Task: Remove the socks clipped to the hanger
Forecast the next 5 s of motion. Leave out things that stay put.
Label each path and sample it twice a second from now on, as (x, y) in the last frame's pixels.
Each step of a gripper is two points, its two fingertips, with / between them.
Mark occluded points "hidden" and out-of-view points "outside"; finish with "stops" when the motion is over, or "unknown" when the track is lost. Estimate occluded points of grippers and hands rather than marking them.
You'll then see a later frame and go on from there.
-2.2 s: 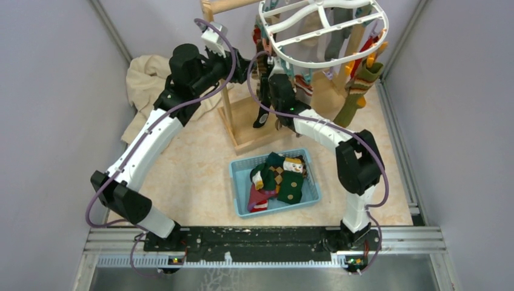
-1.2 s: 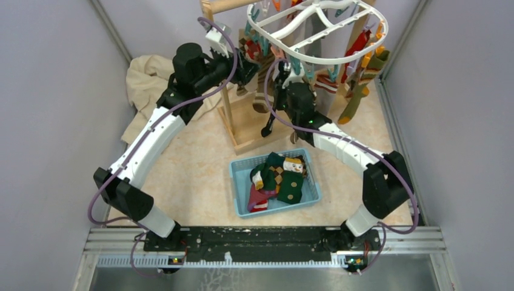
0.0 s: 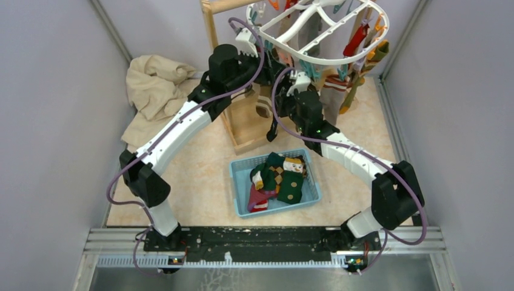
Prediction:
black sock with blue marks: (281, 103) (281, 103) (281, 104) (281, 104) (280, 104) (279, 104) (279, 104) (283, 106) (291, 110) (296, 118) (295, 132)
robot's left gripper: (276, 65)/(288, 68) (279, 64)/(292, 64) (278, 64)/(291, 64) (279, 57)/(292, 56) (284, 60)/(296, 58) (283, 55)/(296, 54) (287, 54)/(293, 53) (288, 53)/(292, 53) (287, 53)/(291, 52) (284, 55)/(291, 55) (279, 66)/(290, 67)
robot's right gripper: (273, 97)/(273, 97) (273, 98)/(273, 97) (274, 99)/(274, 99) (274, 99)/(274, 99) (272, 102)/(273, 102) (273, 101)/(273, 101) (273, 102)/(273, 102) (277, 104)/(277, 104) (290, 112)/(290, 112) (289, 118)/(290, 117) (284, 134)/(284, 134)

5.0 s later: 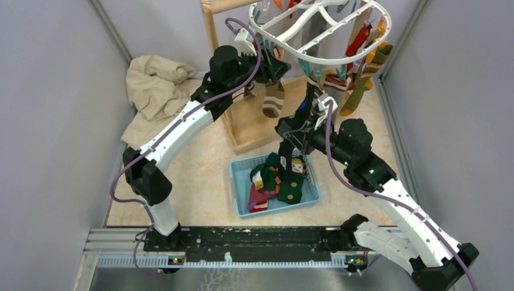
black sock with blue marks: (296, 131) (285, 147) (275, 163) (268, 170) (266, 167) (261, 170) (267, 182) (267, 181) (269, 184) stops
robot's left gripper: (279, 65)/(290, 66) (265, 77)/(277, 80) (261, 80)/(274, 83) (261, 80)/(273, 83) (260, 82)/(273, 85) (258, 82)/(271, 86) (257, 83)/(271, 86) (257, 83)/(271, 86) (256, 82)/(270, 86) (254, 82)/(269, 87) (250, 83)/(265, 88)
robot's right gripper: (285, 132)/(285, 132) (267, 161)/(267, 161) (259, 184)/(260, 184) (257, 181)/(268, 172) (270, 168)/(276, 164) (268, 177)/(272, 175) (274, 188)/(280, 185) (263, 170)/(273, 165) (264, 186)/(273, 180) (268, 178)/(280, 171) (269, 170)/(283, 163)

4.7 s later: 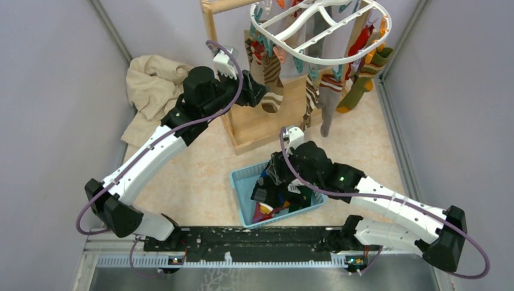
white round clip hanger: (320, 29) (320, 29) (320, 29) (321, 29) (323, 27) (322, 27) (325, 28) (327, 27) (330, 24) (330, 26) (325, 26)
wooden stand: (285, 76) (285, 76) (285, 76) (285, 76) (287, 77) (288, 78) (295, 75) (300, 72) (302, 73) (308, 70) (313, 68)
brown argyle sock: (251, 68) (251, 68) (251, 68) (251, 68) (253, 72) (254, 76) (269, 86) (278, 91) (279, 82) (275, 85) (270, 88)
robot's left gripper: (253, 83)/(268, 88) (246, 81)/(262, 86) (238, 79)/(258, 84) (237, 84)/(257, 89) (238, 86)/(257, 91) (240, 81)/(260, 86) (238, 78)/(258, 83) (228, 76)/(248, 79) (230, 71)/(249, 76) (257, 70)/(277, 79) (255, 63)/(277, 71)
robot's right gripper: (268, 170)/(281, 163) (270, 169)/(283, 162) (268, 145)/(283, 140) (259, 88)/(277, 85) (283, 76)/(302, 75) (308, 71)/(327, 73) (335, 65)/(355, 69) (345, 65)/(363, 71) (345, 63)/(363, 69) (336, 82)/(354, 87) (325, 67)/(347, 73)

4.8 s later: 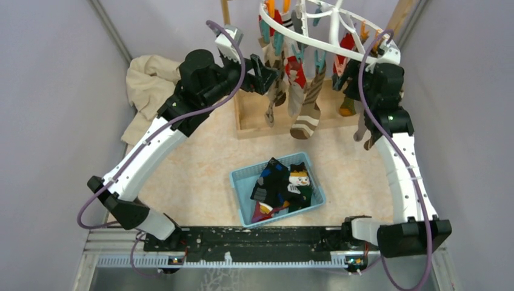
white round clip hanger: (329, 27) (316, 25) (307, 24) (307, 25) (313, 24) (310, 24) (302, 25) (306, 29) (310, 32) (304, 31) (314, 30)
brown argyle sock: (273, 88) (263, 86) (264, 85) (271, 89) (272, 98) (274, 91) (265, 84) (270, 87) (264, 91) (257, 91) (266, 96)
robot's left gripper: (257, 63)/(278, 72) (253, 64)/(275, 72) (257, 62)/(276, 69) (267, 49)/(287, 57) (271, 53)/(290, 59) (267, 48)/(287, 55) (268, 49)/(288, 55) (267, 50)/(287, 57) (263, 57)/(282, 66) stops
robot's right gripper: (333, 75)/(351, 82) (325, 53)/(350, 58) (320, 76)/(337, 79) (321, 79)/(339, 81) (325, 85)/(346, 86) (307, 95)/(328, 92) (285, 99)/(300, 94) (281, 95)/(294, 91) (281, 100)/(289, 94) (285, 103)/(297, 98) (304, 104)/(324, 101)

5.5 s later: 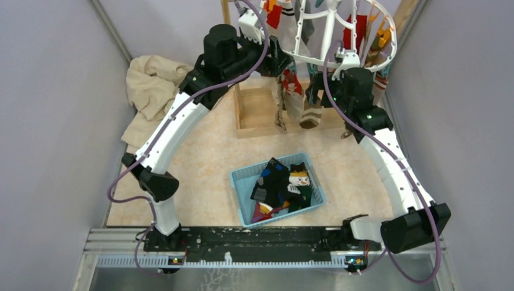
brown argyle sock: (279, 94) (278, 88) (279, 90) (277, 89) (273, 88) (276, 93) (282, 102) stops
robot's left gripper: (275, 51)/(293, 58) (275, 53)/(294, 60) (273, 54)/(292, 61) (272, 54)/(291, 61) (271, 55)/(290, 62) (268, 62)/(287, 69) (265, 63)/(283, 71) (254, 72)/(273, 81) (244, 73)/(265, 85) (249, 76)/(269, 89) (264, 74)/(284, 85)
robot's right gripper: (306, 91)/(327, 90) (304, 90)/(327, 89) (308, 90)/(332, 90) (310, 89)/(333, 91) (304, 89)/(326, 89) (297, 117)/(318, 116) (300, 129)/(321, 128) (301, 136)/(316, 133) (299, 132)/(310, 129) (289, 134)/(301, 129) (281, 142)/(293, 137)

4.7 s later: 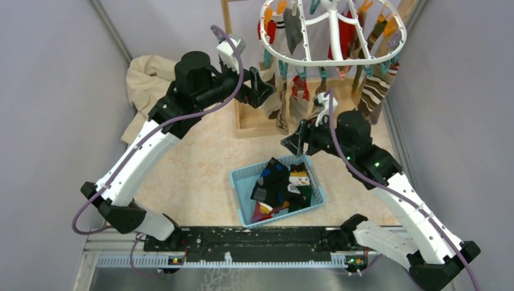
robot's left gripper: (256, 76)/(275, 88) (267, 70)/(286, 80) (275, 64)/(294, 72) (277, 65)/(297, 73) (274, 66)/(294, 74) (276, 66)/(292, 73) (282, 64)/(297, 72) stops
robot's right gripper: (282, 140)/(294, 135) (283, 137)/(294, 133) (285, 130)/(294, 128) (281, 127)/(290, 126) (281, 127)/(289, 125) (280, 127)/(289, 126) (280, 125)/(289, 123) (282, 117)/(291, 115) (279, 106)/(287, 106) (274, 103)/(287, 102) (282, 104)/(282, 104)

